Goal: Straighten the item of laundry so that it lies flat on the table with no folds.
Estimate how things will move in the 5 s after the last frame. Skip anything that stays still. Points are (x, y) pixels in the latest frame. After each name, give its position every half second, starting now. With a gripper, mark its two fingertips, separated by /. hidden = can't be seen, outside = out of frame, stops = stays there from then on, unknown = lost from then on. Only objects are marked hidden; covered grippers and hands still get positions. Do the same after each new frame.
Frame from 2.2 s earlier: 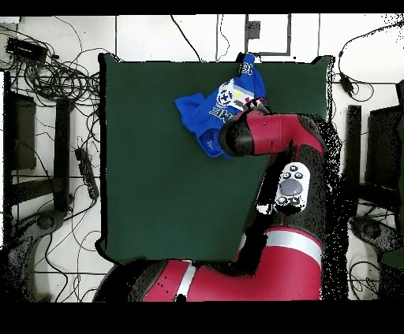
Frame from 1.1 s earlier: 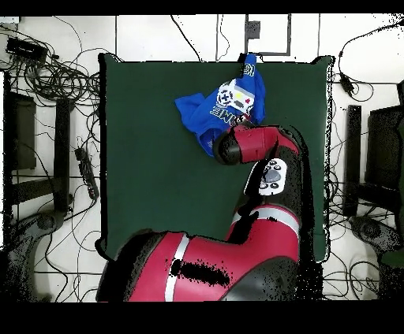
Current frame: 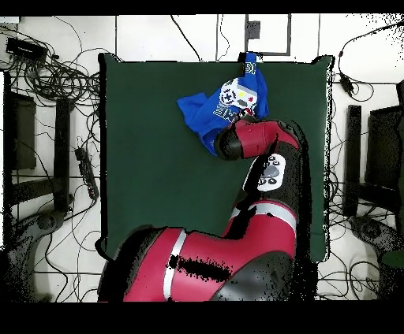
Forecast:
blue printed T-shirt: (227, 108) (228, 108) (232, 108) (244, 107) (260, 106) (268, 106) (266, 105) (260, 103) stops
gripper: (259, 115)/(261, 118) (260, 116)/(260, 116) (267, 118)/(267, 118) (281, 107)/(281, 107) (295, 99)/(295, 99) (307, 115)/(307, 115) (299, 122)/(299, 122) (266, 105)/(274, 114) (269, 100)/(277, 108) (283, 96)/(291, 106) (311, 80)/(320, 91)

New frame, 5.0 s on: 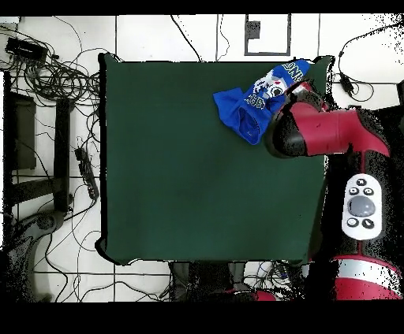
gripper: (313, 80)/(322, 91) (336, 87)/(342, 100) (324, 92)/(331, 105) (299, 82)/(307, 95) (281, 79)/(290, 91) (272, 77)/(281, 89) (252, 83)/(261, 94) (244, 91)/(253, 101) (239, 101)/(248, 110) (242, 105)/(251, 114) (248, 109)/(257, 119)

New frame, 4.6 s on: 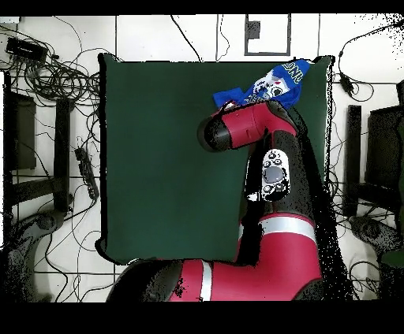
gripper: (243, 106)/(252, 115) (250, 111)/(258, 120) (252, 115)/(261, 123) (247, 123)/(255, 131) (244, 125)/(251, 134) (221, 134)/(230, 143) (208, 141)/(217, 149) (224, 143)/(233, 152) (246, 128)/(254, 138) (252, 118)/(260, 128) (249, 124)/(257, 133)

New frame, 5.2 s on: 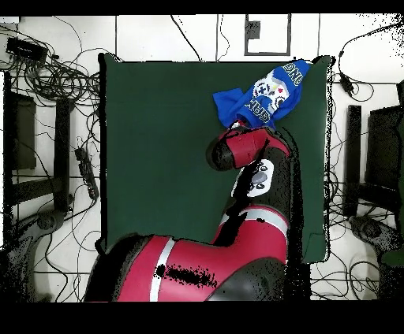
blue printed T-shirt: (260, 105) (260, 105) (260, 106) (260, 107) (259, 108) (257, 110) (253, 112) (242, 117) (229, 123) (219, 127) (211, 131)
gripper: (250, 123)/(258, 132) (250, 123)/(259, 131) (250, 124)/(258, 133) (246, 131)/(254, 139) (233, 136)/(241, 145) (230, 136)/(237, 145) (223, 139)/(230, 148) (208, 141)/(214, 151) (191, 144)/(197, 153) (178, 148)/(184, 158) (172, 152)/(178, 162)

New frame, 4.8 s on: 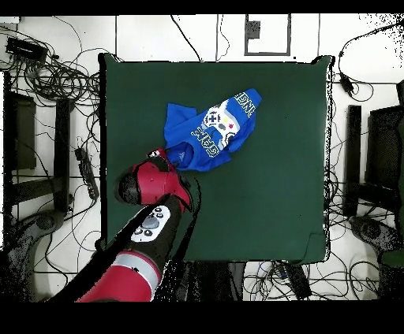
gripper: (172, 151)/(177, 161) (173, 151)/(178, 162) (181, 152)/(186, 163) (188, 160)/(192, 172) (200, 147)/(202, 160) (217, 120)/(220, 134) (227, 99)/(230, 113) (241, 99)/(244, 113) (247, 109)/(250, 122) (243, 116)/(245, 128) (240, 117)/(243, 129)

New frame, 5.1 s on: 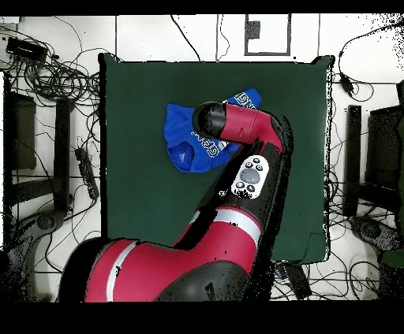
gripper: (240, 117)/(243, 129) (240, 119)/(243, 131) (241, 124)/(245, 136) (243, 126)/(246, 138) (243, 128)/(247, 140) (244, 130)/(248, 141) (246, 132)/(250, 143) (252, 133)/(256, 144) (253, 134)/(256, 145) (246, 133)/(249, 144) (242, 134)/(245, 145)

